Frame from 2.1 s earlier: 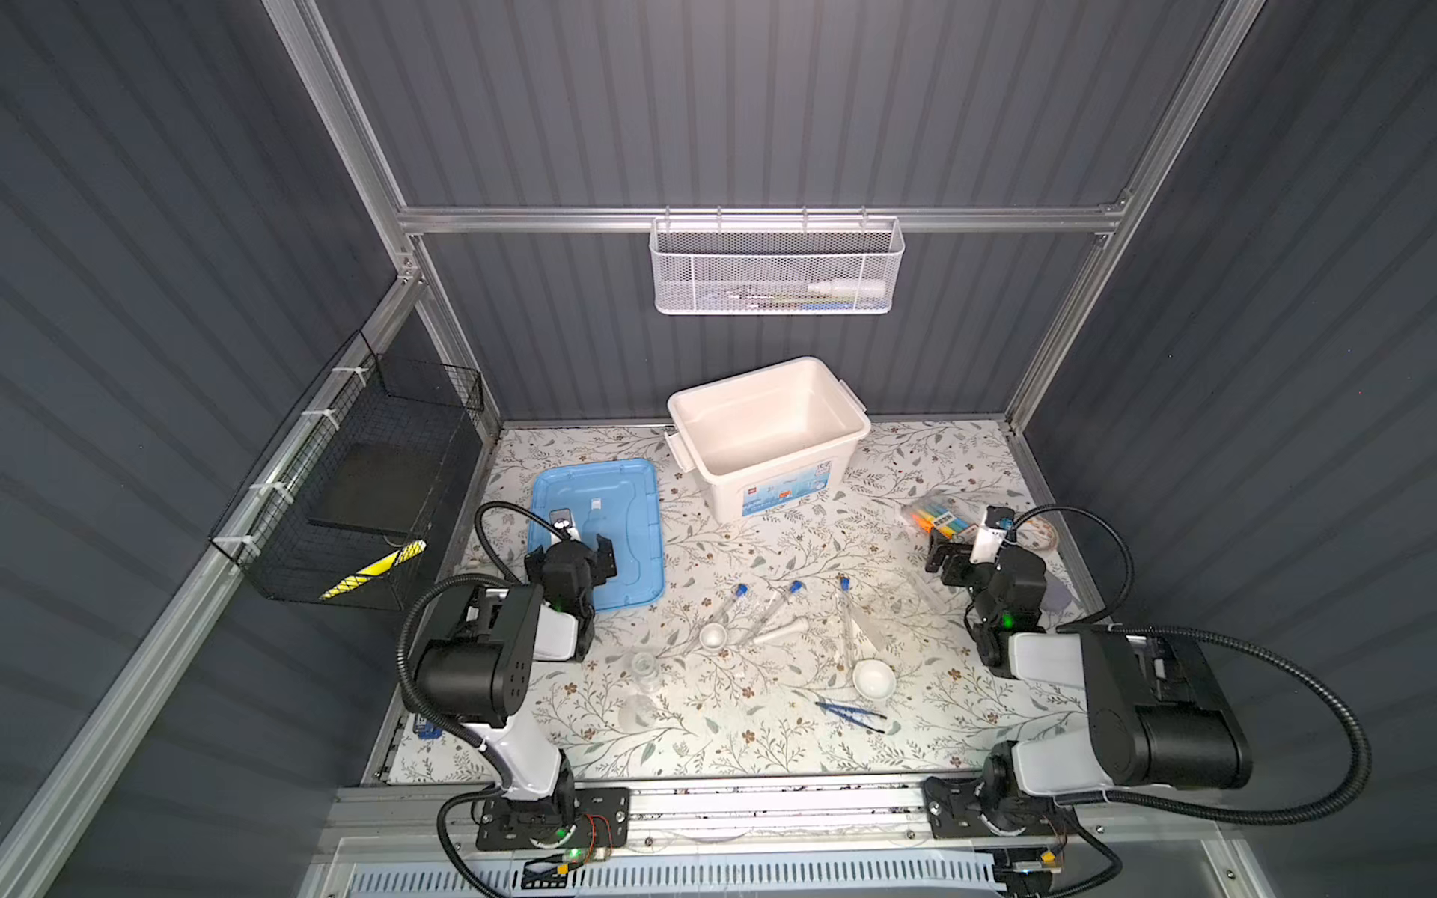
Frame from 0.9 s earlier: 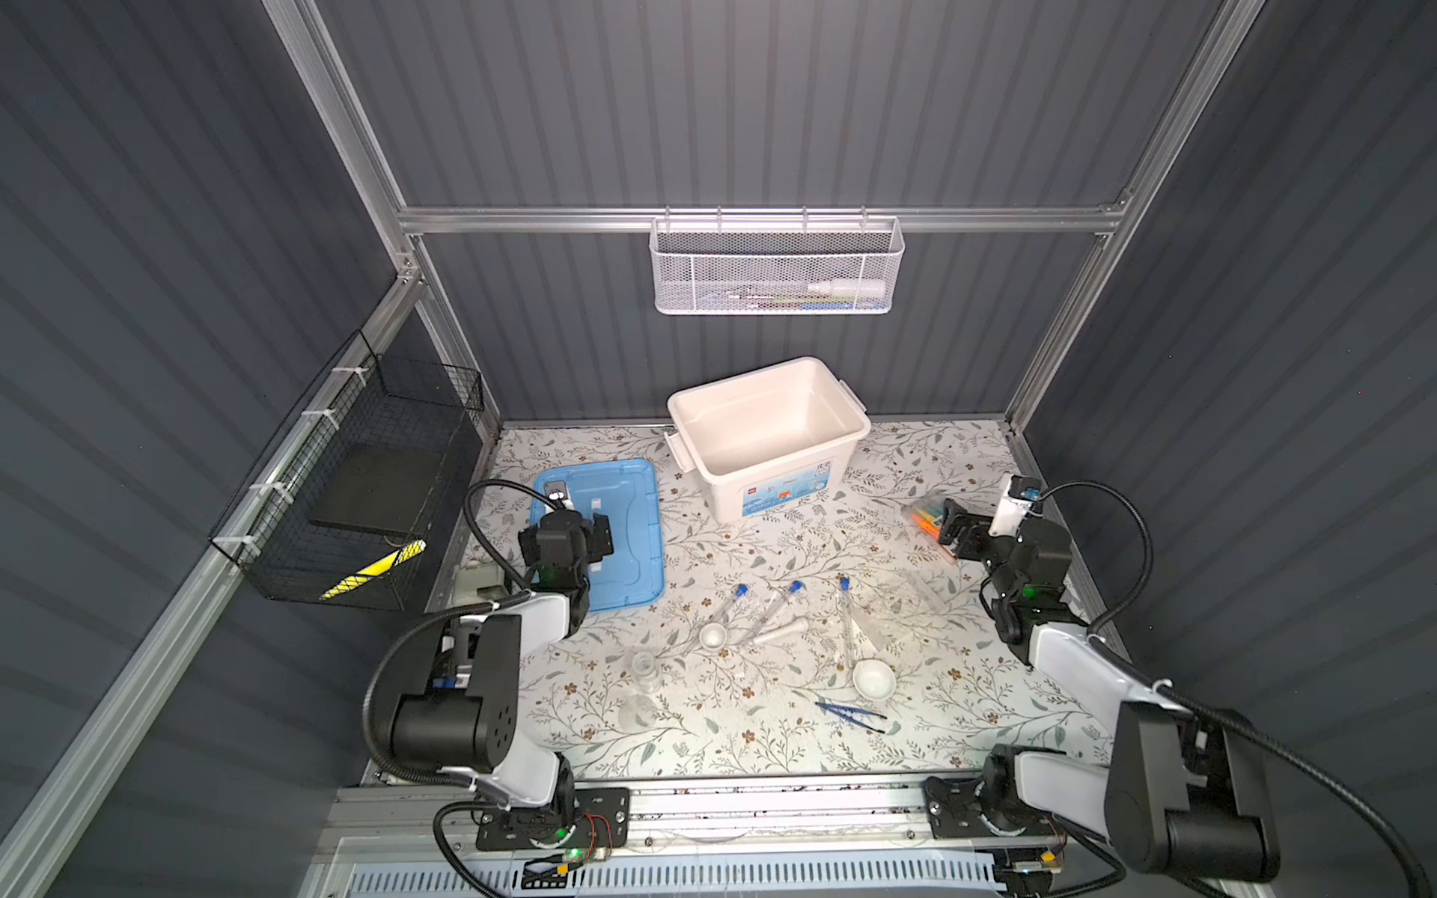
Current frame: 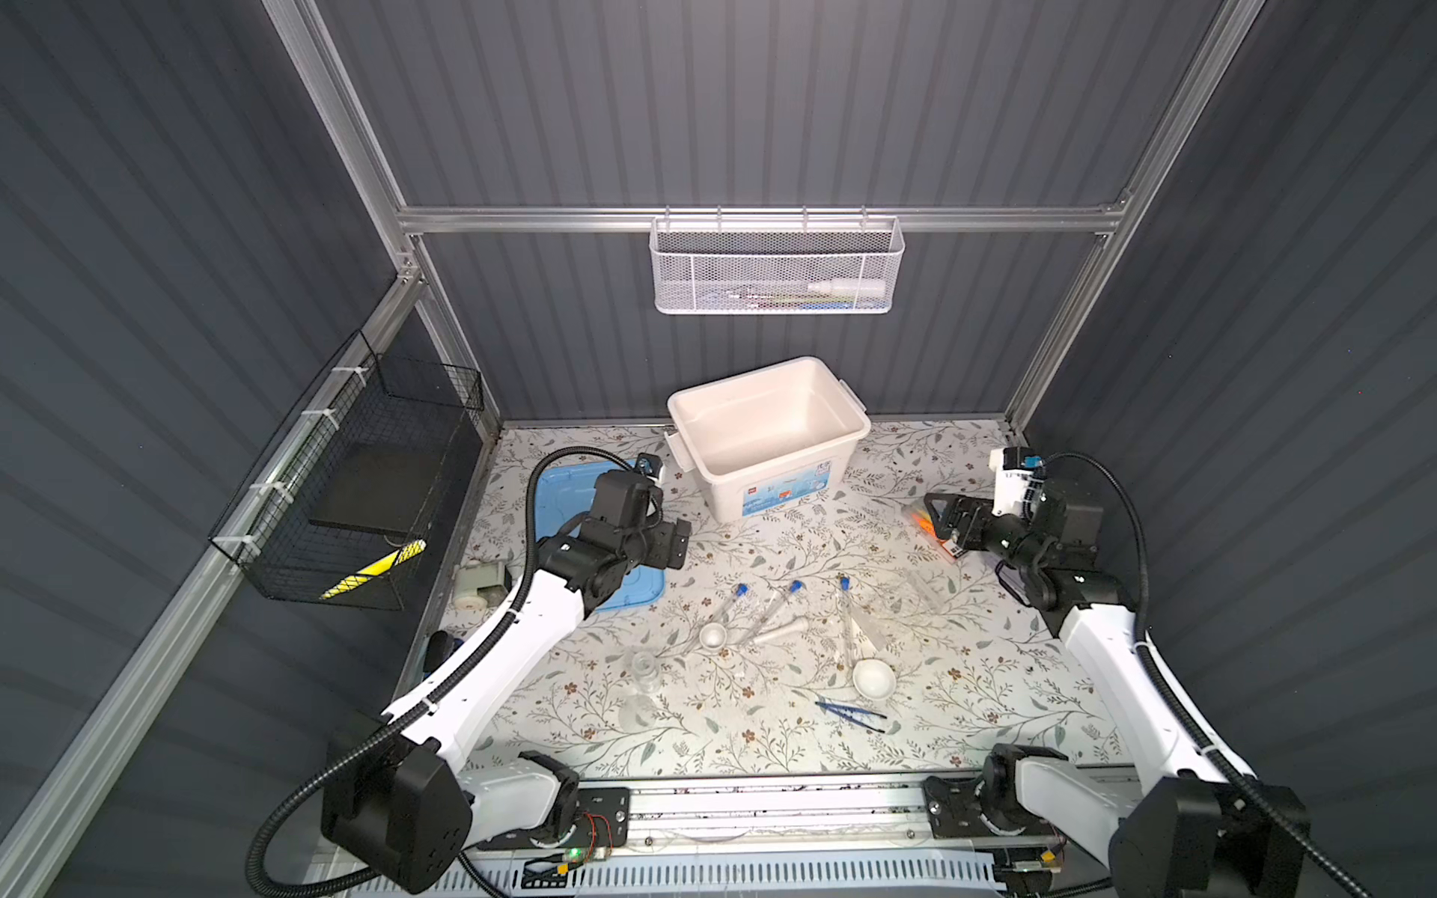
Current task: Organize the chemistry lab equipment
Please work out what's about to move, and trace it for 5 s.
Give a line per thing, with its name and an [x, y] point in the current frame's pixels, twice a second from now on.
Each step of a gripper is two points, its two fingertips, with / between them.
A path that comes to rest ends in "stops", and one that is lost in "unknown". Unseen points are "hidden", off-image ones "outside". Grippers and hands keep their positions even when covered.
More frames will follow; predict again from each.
left gripper: [678, 528]/[676, 561] [690, 564]/[678, 594] [691, 588]/[676, 615] [700, 603]/[682, 627] [707, 612]/[686, 635] [709, 616]/[689, 638] [708, 619]/[689, 638] [704, 621]/[691, 634] [701, 620]/[692, 629] [702, 614]/[693, 623] [704, 607]/[695, 616]
right gripper: [927, 498]/[936, 534] [903, 516]/[913, 551] [869, 526]/[878, 558] [863, 530]/[871, 563] [864, 530]/[871, 563] [865, 530]/[872, 564] stops

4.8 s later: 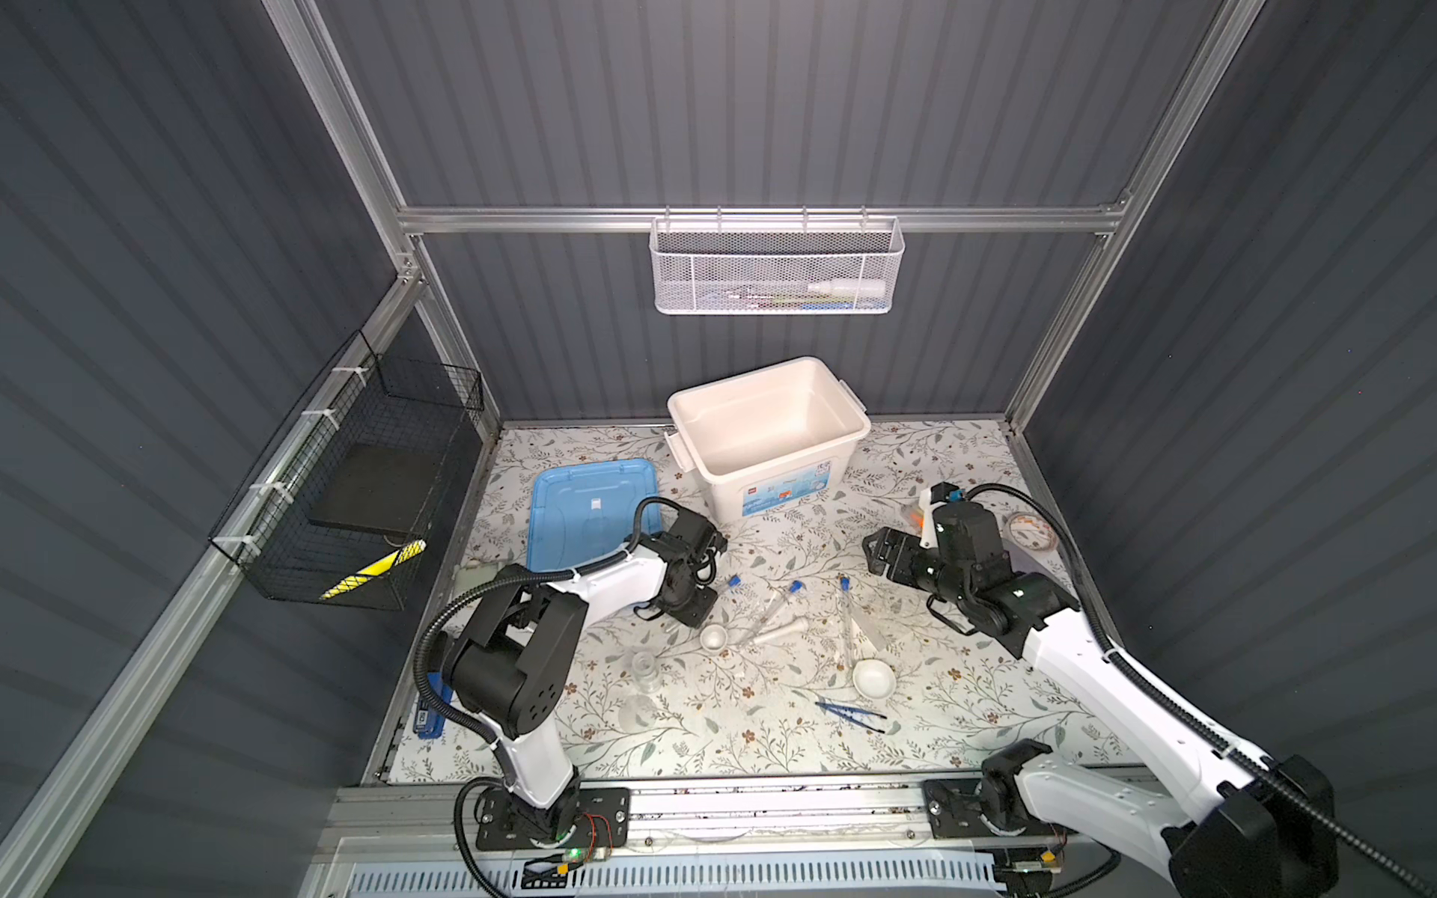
clear test tube with blue cap: [705, 608] [698, 602] [699, 599] [709, 584] [737, 573] [766, 563] [784, 557] [785, 558] [788, 558] [796, 556] [825, 553]
left gripper: [703, 611]/[694, 620] [705, 604]/[696, 613] [705, 602]/[697, 611] [712, 592]/[703, 603] [733, 588]/[724, 598] [755, 584]/[746, 593] [768, 581]/[759, 590] [769, 581]/[760, 590] [771, 581]/[761, 592] [778, 580]/[763, 599] [787, 574]/[767, 600]
right gripper: [864, 539]/[871, 570] [856, 544]/[865, 572] [846, 547]/[856, 571] [831, 544]/[846, 565] [819, 539]/[832, 560] [807, 533]/[819, 555] [800, 531]/[810, 551] [801, 533]/[809, 548] [803, 534]/[809, 545] [808, 531]/[815, 542] [842, 524]/[847, 536]

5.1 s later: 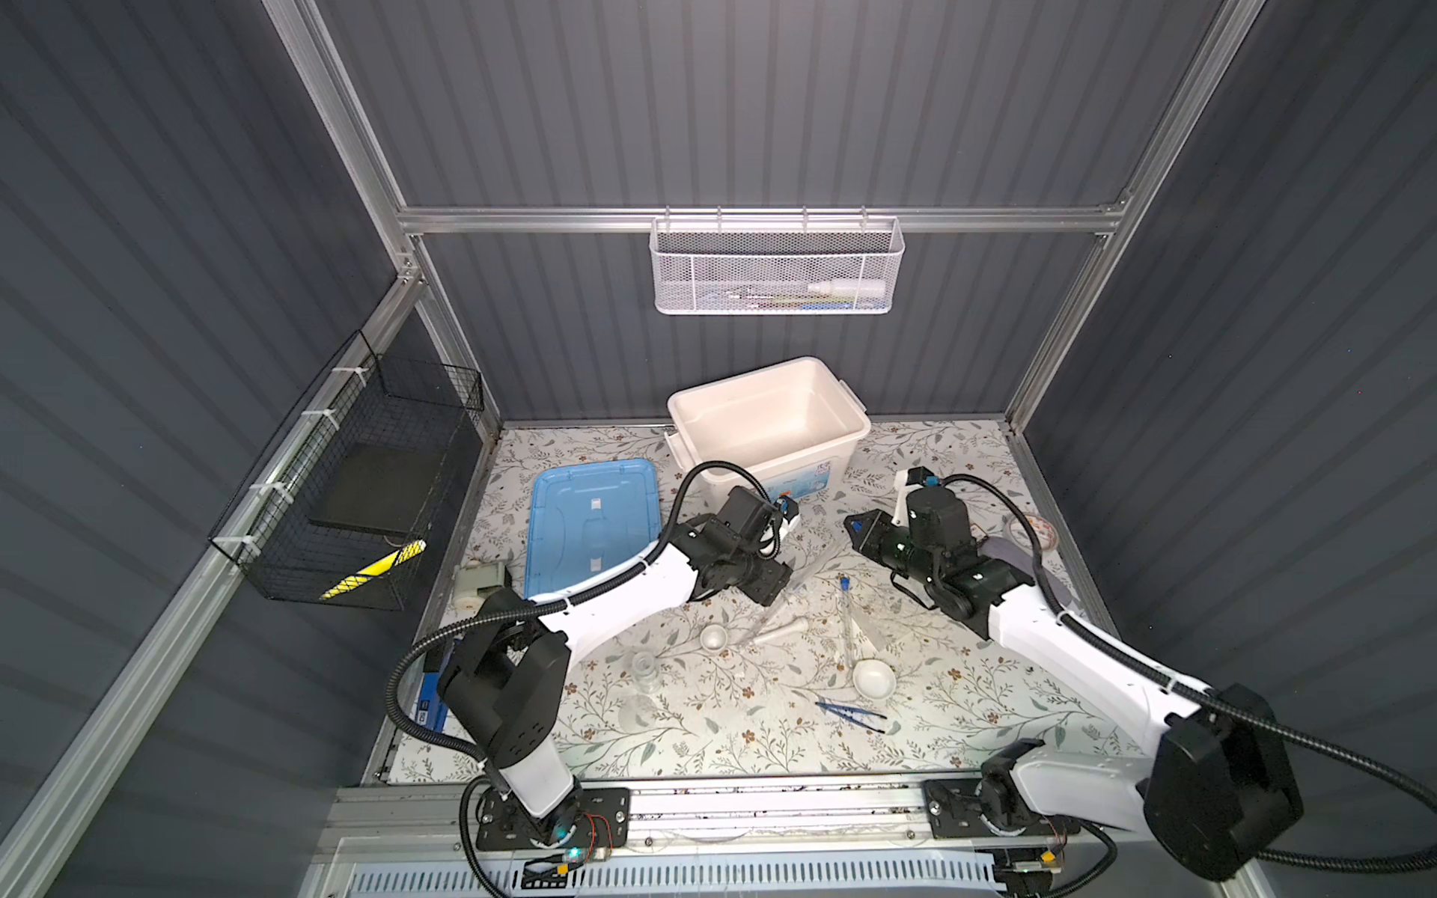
right gripper: [849, 523]/[853, 534] [895, 541]/[896, 554] [908, 552]/[909, 565] [909, 561]/[911, 574] [902, 564]/[905, 577] [900, 566]/[903, 579] [900, 568]/[903, 581] [902, 575]/[904, 588] [903, 579]/[905, 592] stops

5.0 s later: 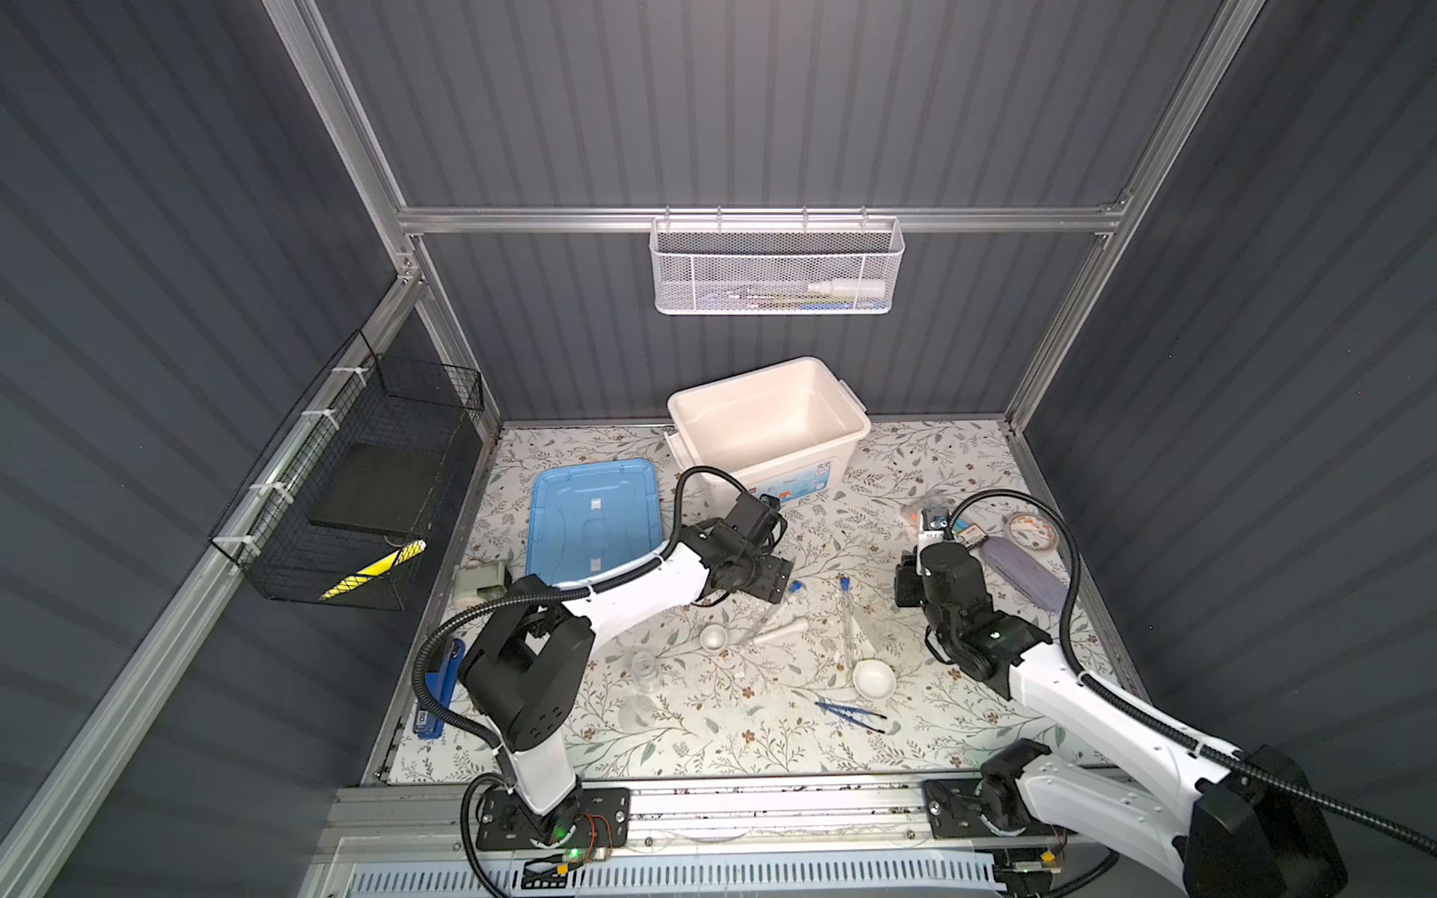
clear test tube with blue cap: [770, 615] [770, 615] [770, 615] [770, 615] [770, 615] [767, 612] [759, 604] [767, 586] [775, 567] [781, 554] [787, 541]
left gripper: [790, 568]/[775, 599] [787, 575]/[771, 606] [783, 585]/[765, 617] [780, 594]/[759, 625] [774, 603]/[757, 628] [769, 608]/[757, 624] [766, 606]/[757, 617] [769, 594]/[760, 605] [772, 582]/[763, 593] stops
right gripper: [900, 575]/[903, 602] [903, 555]/[903, 589] [903, 535]/[903, 571] [903, 525]/[903, 563] [900, 519]/[899, 556] [895, 517]/[893, 553] [887, 514]/[887, 550] [862, 510]/[865, 541] [838, 506]/[844, 532] [820, 506]/[829, 529] [805, 507]/[815, 528]

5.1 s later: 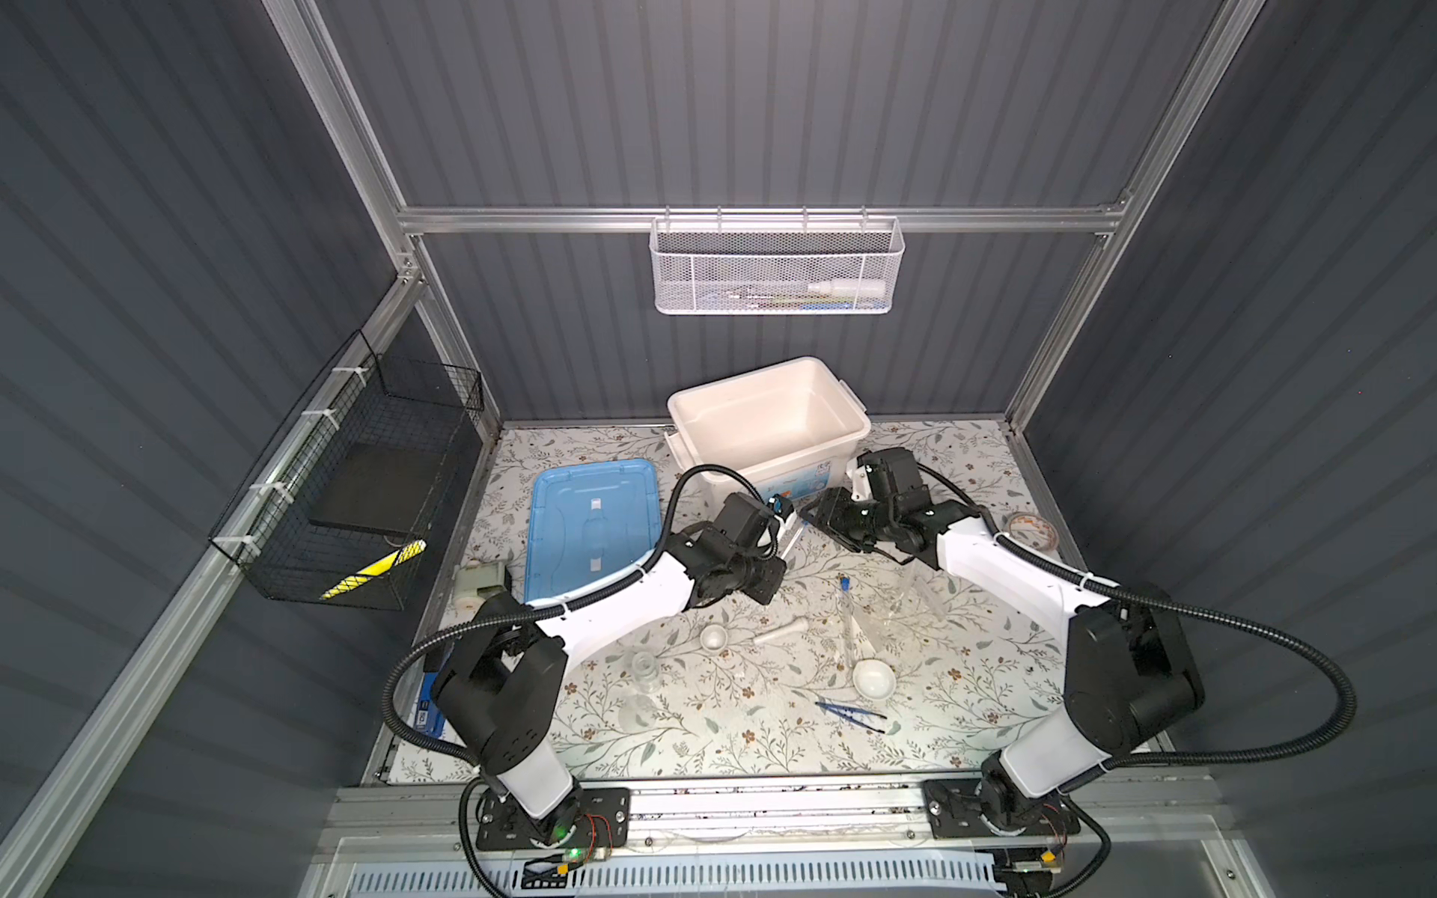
clear test tube with blue cap: [788, 539] [790, 537] [791, 537] [794, 537] [810, 535] [851, 525] hidden hidden hidden hidden hidden
right gripper: [802, 507]/[813, 528] [802, 508]/[810, 522] [802, 510]/[809, 521] [805, 509]/[812, 521] [820, 506]/[825, 517] [855, 500]/[860, 514] [872, 532]/[875, 545] [886, 558]/[888, 572] [889, 563]/[891, 577] stops

